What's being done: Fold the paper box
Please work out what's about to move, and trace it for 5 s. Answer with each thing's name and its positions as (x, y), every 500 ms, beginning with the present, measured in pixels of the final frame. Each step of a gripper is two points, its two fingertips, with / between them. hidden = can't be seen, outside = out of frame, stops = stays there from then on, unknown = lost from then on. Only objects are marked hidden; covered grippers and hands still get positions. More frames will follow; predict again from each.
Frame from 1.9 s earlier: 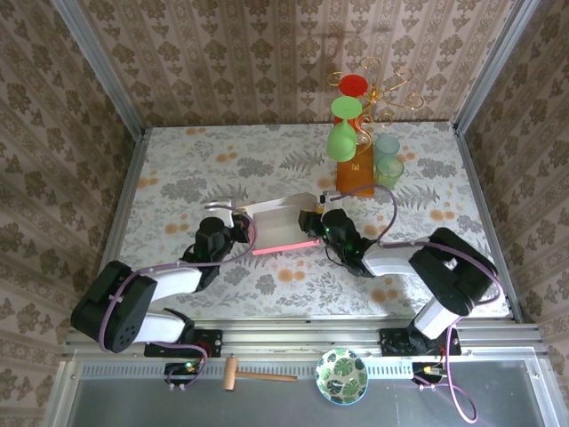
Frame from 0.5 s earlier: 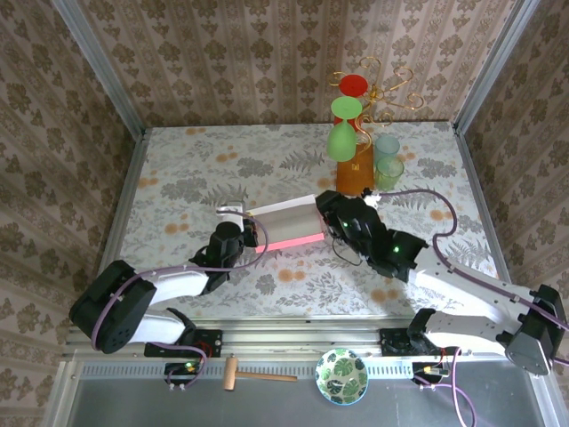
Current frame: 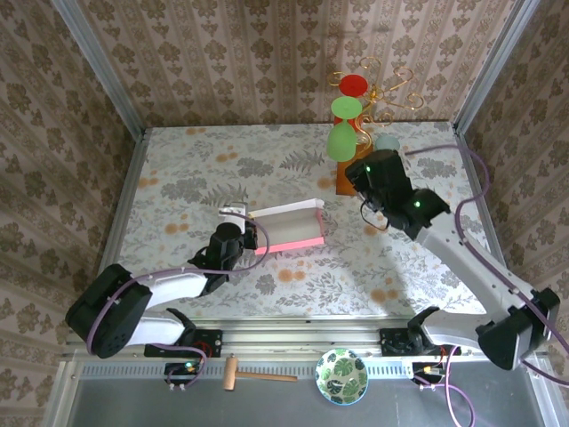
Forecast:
pink paper box: (287, 228) (286, 236) (286, 236) (286, 236) (286, 237) (283, 238) (281, 239) (282, 239) (282, 240) (281, 242) (280, 245)
robot's left gripper: (250, 217)/(250, 217) (250, 221)/(251, 221) (251, 220)/(251, 221) (251, 220)/(251, 220) (250, 221)/(250, 221) (250, 221)/(250, 221) (248, 220)/(248, 220) (247, 219)/(247, 219) (247, 218)/(247, 218) (248, 221)/(249, 221) (247, 229)/(252, 229)
robot's right gripper: (353, 170)/(363, 184) (323, 197)/(333, 207) (317, 206)/(325, 218) (319, 207)/(328, 220) (318, 199)/(328, 210) (311, 208)/(319, 220) (311, 213)/(316, 222) (310, 212)/(315, 220) (310, 212)/(314, 219) (311, 221)/(315, 226) (312, 226)/(315, 229)

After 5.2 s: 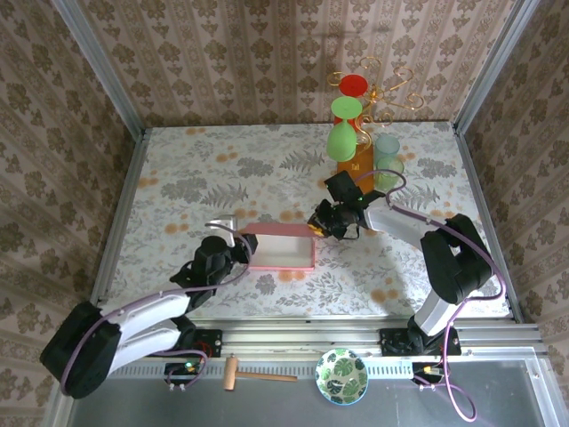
robot's left gripper: (245, 232)/(254, 232) (239, 250)/(250, 249) (241, 262)/(250, 257) (222, 265)/(230, 257) (233, 255)/(242, 247) (240, 253)/(250, 246) (248, 254)/(254, 250) stops
robot's right gripper: (311, 227)/(314, 230) (309, 230)/(311, 232) (310, 232)/(311, 233) (310, 233)/(311, 234) (311, 232)/(312, 232) (311, 234)/(312, 234) (314, 230)/(319, 233) (322, 237)/(329, 240) (317, 243)/(328, 246) (314, 235)/(325, 238) (312, 243)/(318, 245)

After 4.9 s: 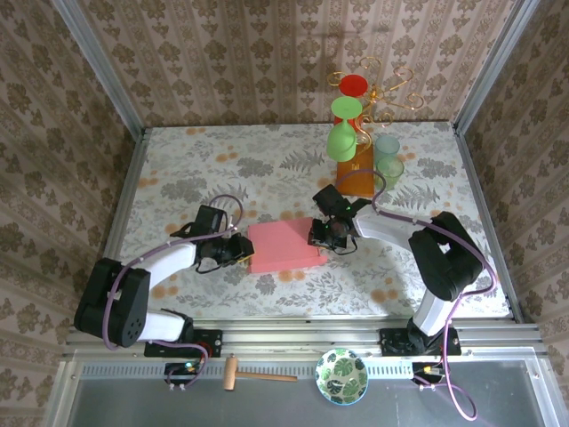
pink paper box: (284, 246) (282, 245) (279, 244) (276, 244) (270, 240) (263, 236) (273, 228) (279, 228) (281, 230) (278, 232) (268, 236)
robot's left gripper: (249, 255)/(253, 252) (248, 255)/(252, 252) (247, 254)/(250, 253) (242, 253)/(244, 252) (240, 252)/(242, 251) (222, 227)/(230, 220) (213, 236)/(220, 214) (244, 242)/(247, 219) (255, 238)/(256, 223) (256, 234)/(256, 225) (238, 251)/(238, 241)
robot's right gripper: (313, 244)/(318, 245) (315, 236)/(325, 239) (319, 242)/(333, 245) (303, 244)/(316, 249) (292, 243)/(303, 249) (286, 239)/(291, 244) (299, 230)/(303, 238) (303, 232)/(306, 239) (307, 231)/(310, 239) (311, 226)/(317, 241) (331, 208)/(338, 216)

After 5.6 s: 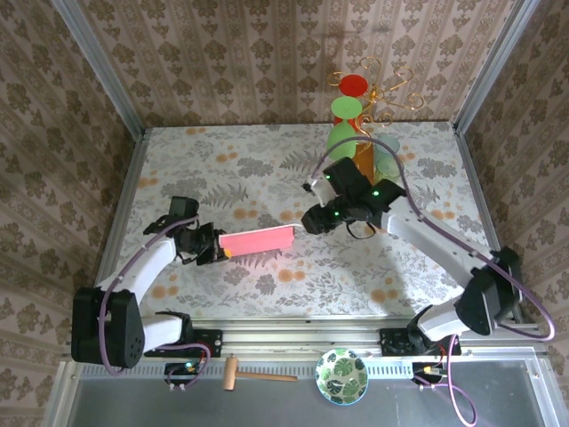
pink paper box: (257, 240) (256, 239) (255, 238) (254, 237) (254, 235) (254, 233) (254, 228) (254, 223) (253, 218) stops
robot's left gripper: (228, 253)/(228, 244) (227, 252)/(226, 243) (227, 250)/(227, 242) (227, 250)/(227, 241) (228, 248)/(227, 240) (229, 245)/(228, 236) (228, 247)/(226, 234) (212, 241)/(212, 221) (196, 211)/(207, 208) (188, 203)/(206, 194) (199, 228)/(200, 196)
robot's right gripper: (305, 224)/(314, 219) (294, 228)/(301, 221) (295, 227)/(302, 220) (292, 222)/(295, 220) (293, 221)/(293, 221) (292, 220)/(292, 220) (292, 215)/(292, 215) (290, 211)/(290, 211) stops

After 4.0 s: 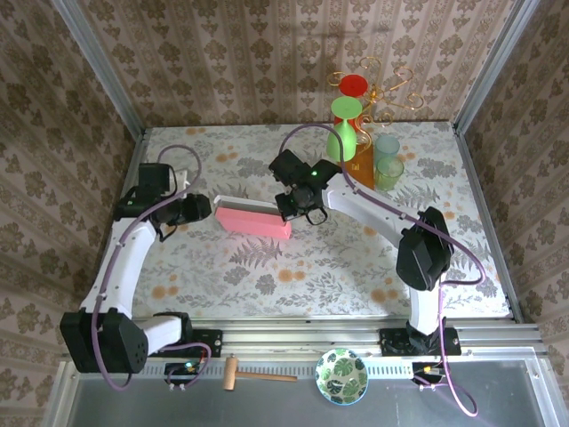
robot's left gripper: (196, 211)/(207, 208) (188, 204)/(205, 194) (199, 228)/(201, 196) (220, 220)/(222, 188) (226, 222)/(227, 204) (226, 225)/(225, 210) (225, 225)/(223, 213) stops

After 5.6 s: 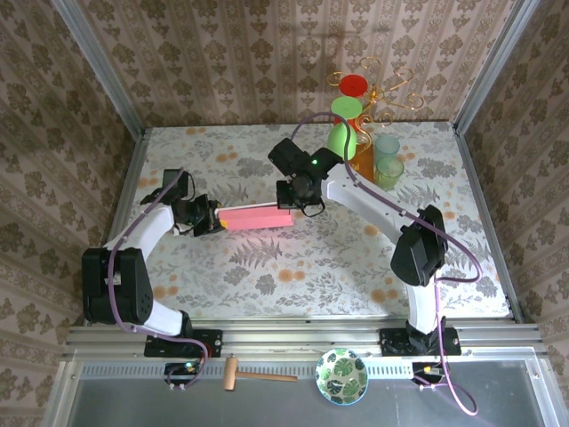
robot's left gripper: (225, 224)/(224, 215) (226, 224)/(224, 216) (226, 224)/(225, 216) (228, 223)/(226, 215) (226, 222)/(225, 214) (225, 222)/(223, 214) (224, 221)/(222, 213) (225, 221)/(223, 213) (225, 221)/(223, 213) (223, 215)/(221, 208) (220, 219)/(215, 198)

